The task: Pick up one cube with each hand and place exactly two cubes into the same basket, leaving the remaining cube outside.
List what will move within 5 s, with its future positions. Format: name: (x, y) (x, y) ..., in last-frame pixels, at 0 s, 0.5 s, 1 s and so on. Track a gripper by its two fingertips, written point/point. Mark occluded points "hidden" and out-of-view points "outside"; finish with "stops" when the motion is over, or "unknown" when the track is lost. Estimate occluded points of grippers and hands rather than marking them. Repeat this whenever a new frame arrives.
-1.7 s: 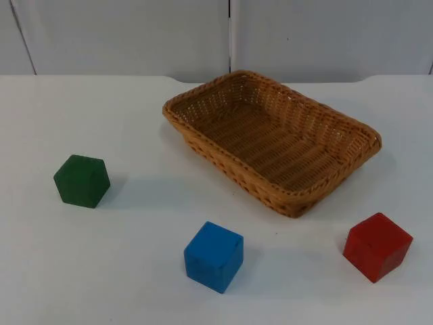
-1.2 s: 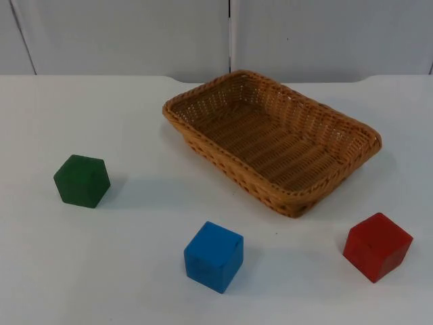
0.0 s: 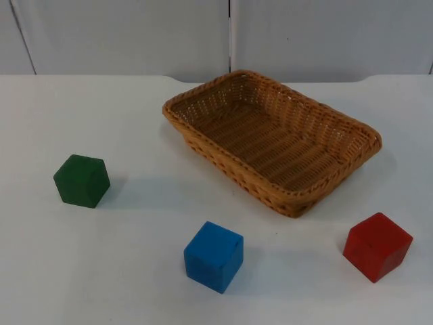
robot's left gripper: outside outside outside outside/(21, 88) outside/(51, 120) (17, 142)/(76, 151) (52, 158)/(105, 167) (53, 153)/(105, 164) (58, 175)/(108, 185) (58, 181)/(108, 192) (57, 180)/(107, 192)
robot's right gripper: outside outside outside outside outside (401, 228)/outside (372, 244)/(422, 211) (360, 251)/(409, 219) (364, 245)/(413, 215) (360, 266)/(408, 236) (344, 257)/(392, 230)

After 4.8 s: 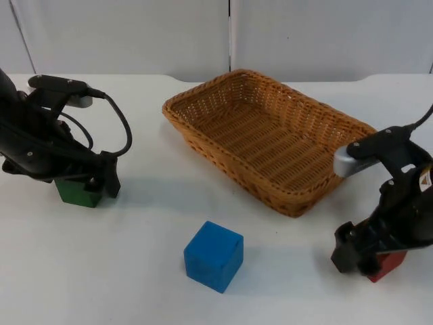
green cube: (82, 181) (82, 182) (82, 183) (85, 180) (84, 152) (81, 110) (101, 96) (120, 83) (149, 69) (179, 77) (199, 92)
red cube: (378, 246) (380, 246) (382, 246) (392, 242) (413, 202) (432, 162) (429, 158) (426, 153) (399, 143) (340, 119) (310, 121)
robot's left gripper: (58, 180)/(108, 191) (56, 178)/(106, 189) (69, 182)/(96, 189) (73, 181)/(100, 185) (71, 152)/(100, 155) (63, 111)/(94, 114) (64, 110)/(94, 113) (93, 78)/(122, 82) (138, 68)/(165, 72) (170, 71)/(195, 75) (195, 85)/(217, 89)
robot's right gripper: (349, 264)/(396, 236) (343, 253)/(389, 227) (354, 248)/(380, 233) (363, 256)/(388, 241) (385, 197)/(413, 182) (411, 152)/outside (411, 152)/outside (408, 151)/outside (373, 143)/(403, 132) (307, 119)/(334, 111) (283, 123)/(308, 115)

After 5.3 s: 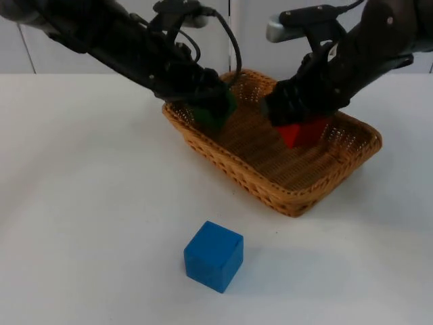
green cube: (213, 108) (216, 123) (222, 126) (227, 129) stops
red cube: (301, 121) (299, 139) (293, 141) (289, 144) stops
robot's left gripper: (203, 100)/(224, 105) (205, 118)/(226, 124) (207, 118)/(228, 122) (205, 111)/(239, 116) (201, 31)/(238, 37) outside outside outside outside outside outside
robot's right gripper: (276, 119)/(301, 112) (274, 138)/(298, 130) (274, 137)/(298, 129) (270, 115)/(301, 106) outside outside outside outside outside outside outside

